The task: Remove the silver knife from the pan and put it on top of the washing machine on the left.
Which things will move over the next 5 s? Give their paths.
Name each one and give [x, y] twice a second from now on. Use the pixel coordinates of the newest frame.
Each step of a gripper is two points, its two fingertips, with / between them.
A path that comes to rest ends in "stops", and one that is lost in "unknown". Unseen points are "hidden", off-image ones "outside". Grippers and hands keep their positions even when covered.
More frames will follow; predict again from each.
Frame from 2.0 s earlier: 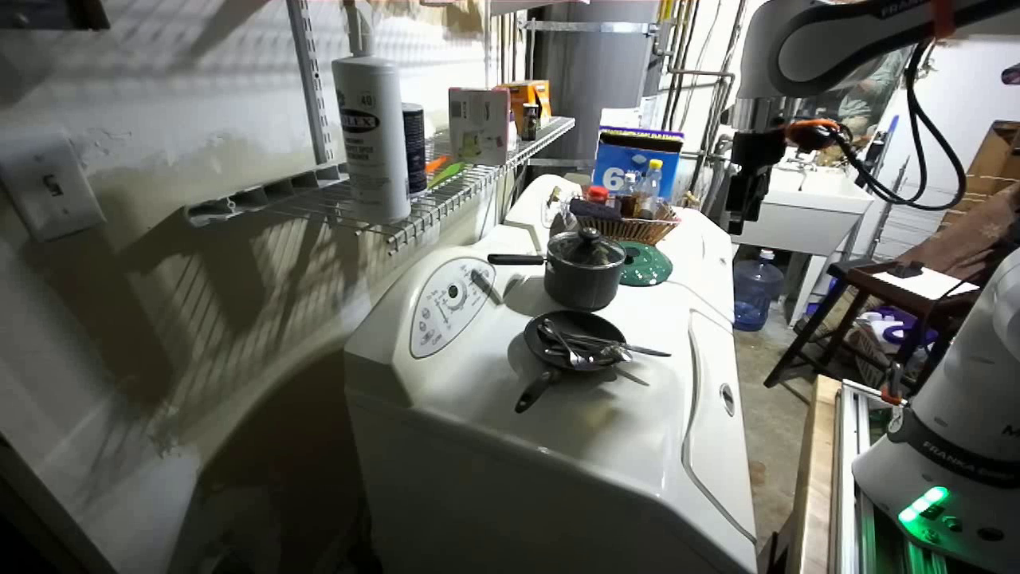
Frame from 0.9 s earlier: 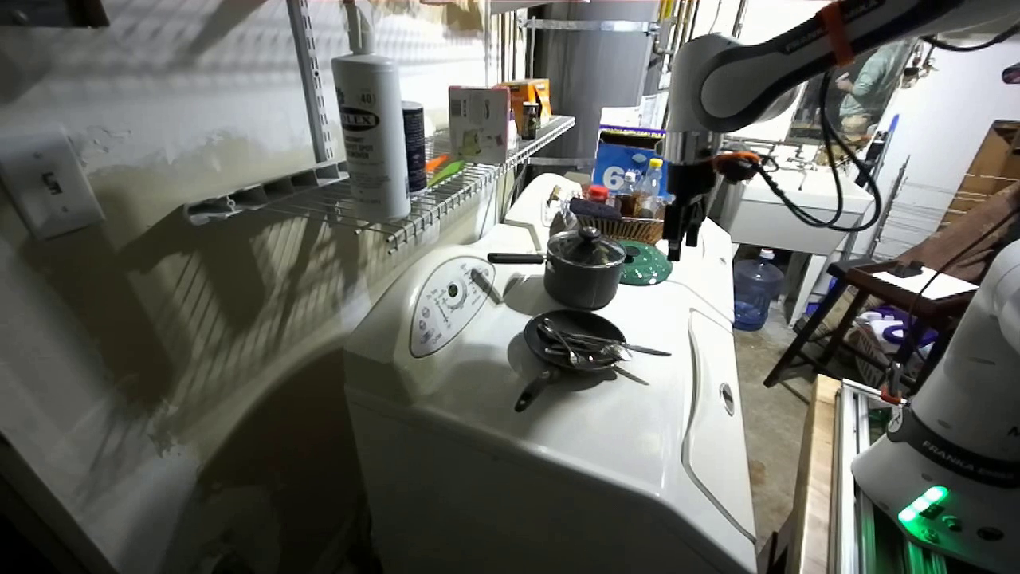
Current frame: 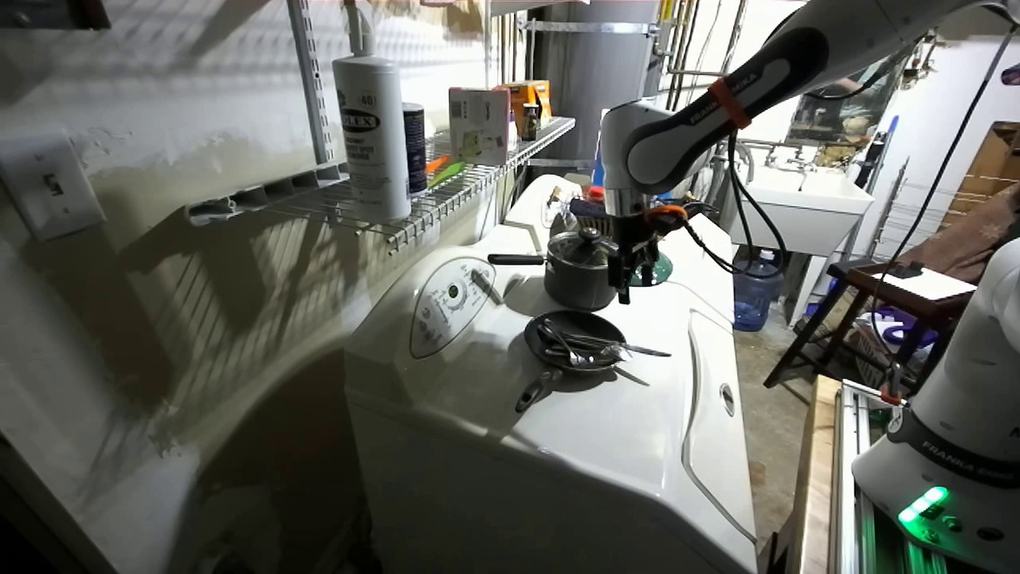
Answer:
silver knife: [618, 344] [618, 344] [618, 344] [618, 344] [618, 344] [618, 344] [618, 344] [620, 345] [624, 344] [629, 335] [638, 332]
gripper: [647, 285]/[626, 302] [641, 288]/[621, 306] [623, 299]/[609, 314] [613, 313]/[603, 325] [607, 325]/[598, 336] [603, 328]/[595, 338] [599, 333]/[592, 342] [592, 341]/[590, 345] [601, 342]/[599, 345] [605, 332]/[603, 335] [614, 327]/[610, 330]

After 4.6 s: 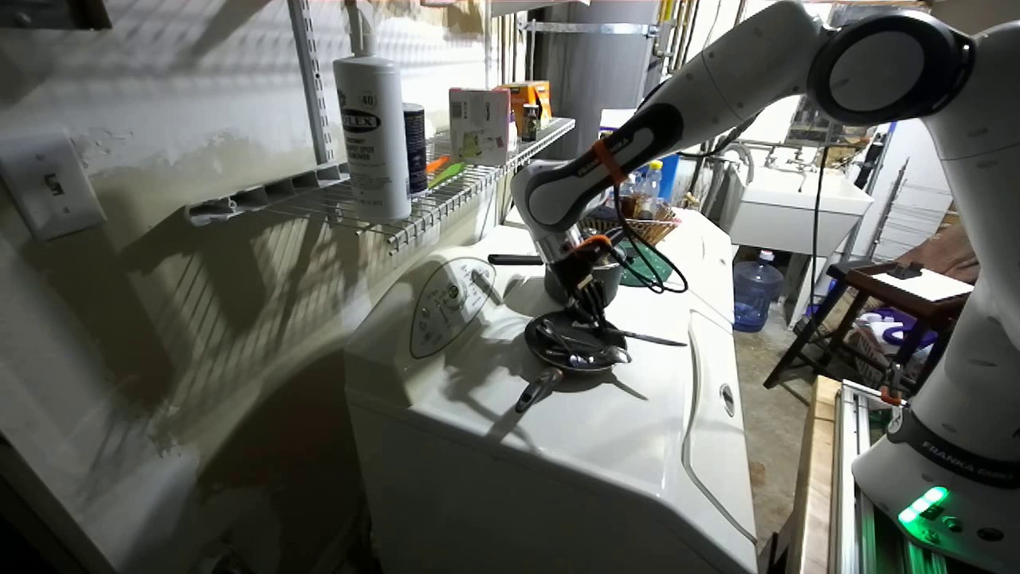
silver knife: [630, 333] [642, 332] [677, 336] [692, 333] [699, 328] [695, 318] [694, 307] [693, 296] [676, 298] [659, 300] [647, 305]
gripper: [606, 331]/[603, 334] [618, 327]/[614, 329] [655, 329]/[650, 330] [682, 325]/[676, 325] [678, 320]/[671, 321] [688, 307]/[681, 307] [697, 289]/[690, 288] [691, 276]/[685, 274] [671, 275]/[666, 273] [657, 287]/[652, 285] [645, 294]/[640, 292]

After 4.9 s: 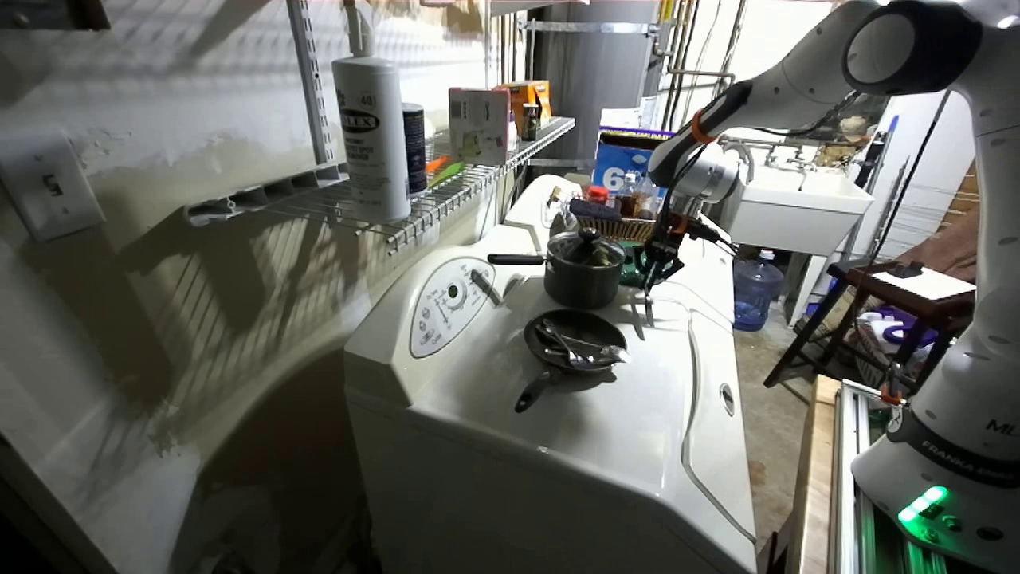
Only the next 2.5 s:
gripper: [648, 292]/[643, 290] [642, 299]/[637, 297] [641, 301]/[635, 300] [650, 303]/[628, 297] [672, 310]/[636, 302] [700, 316]/[659, 315]

